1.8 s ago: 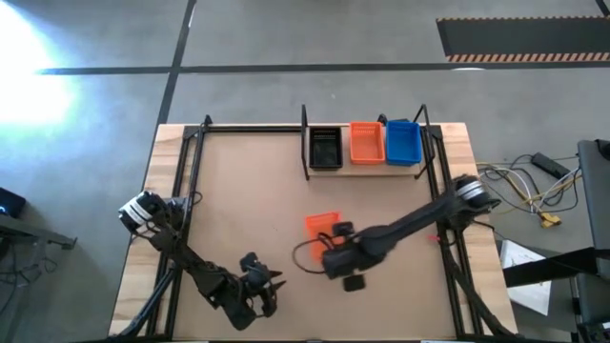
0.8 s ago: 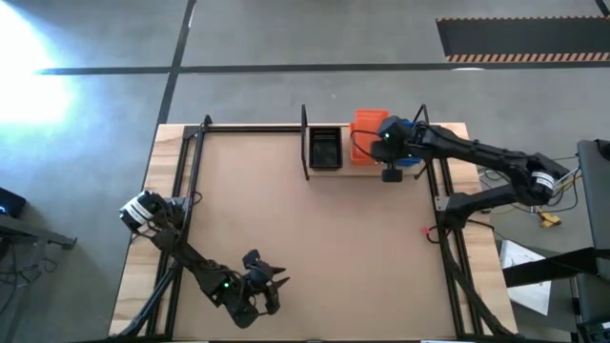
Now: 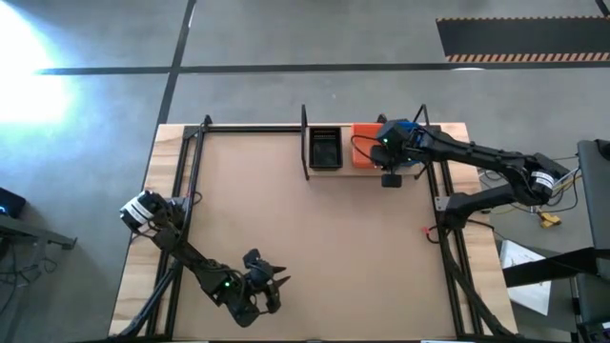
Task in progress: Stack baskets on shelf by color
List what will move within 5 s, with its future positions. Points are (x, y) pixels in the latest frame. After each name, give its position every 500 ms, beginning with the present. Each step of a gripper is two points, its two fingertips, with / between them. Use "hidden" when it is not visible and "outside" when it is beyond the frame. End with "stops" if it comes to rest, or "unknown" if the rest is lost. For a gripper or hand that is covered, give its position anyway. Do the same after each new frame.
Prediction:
robot's right gripper: (377, 160)/(377, 157) (372, 168)/(372, 158) (366, 166)/(366, 165) (365, 166)/(365, 164) (355, 165)/(355, 157) (324, 172)/(324, 166) (318, 165)/(318, 160) (322, 163)/(322, 157) (329, 163)/(329, 163) (329, 165)/(329, 162) (331, 166)/(331, 158)

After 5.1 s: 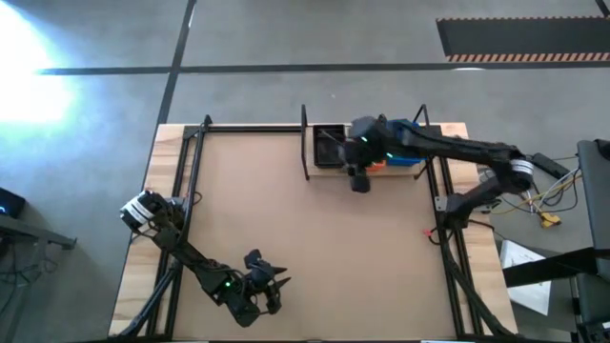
robot's left gripper: (288, 273)/(291, 279) (290, 263)/(293, 271) (279, 221)/(279, 222) (250, 204)/(250, 204) (240, 196)/(240, 196) (238, 191)/(238, 191) (241, 201)/(241, 201) (244, 205)/(244, 205) (242, 198)/(242, 198) stops
robot's right gripper: (337, 169)/(336, 161) (375, 220)/(374, 217) (384, 224)/(384, 224) (386, 219)/(386, 219) (391, 216)/(391, 216) (387, 208)/(387, 208) (385, 195)/(385, 195) (384, 194)/(384, 194) (382, 203)/(382, 203) stops

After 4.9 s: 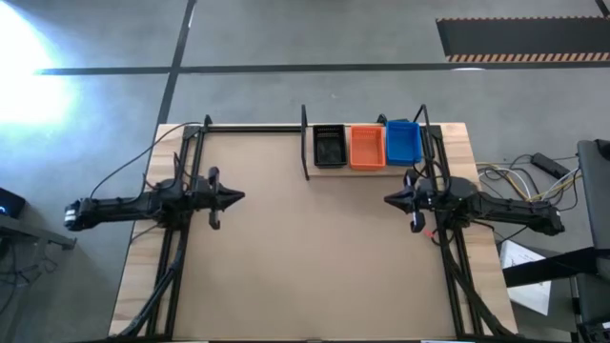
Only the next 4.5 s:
robot's right gripper: (382, 201)/(382, 201) (382, 194)/(382, 194) (382, 191)/(382, 191) stops

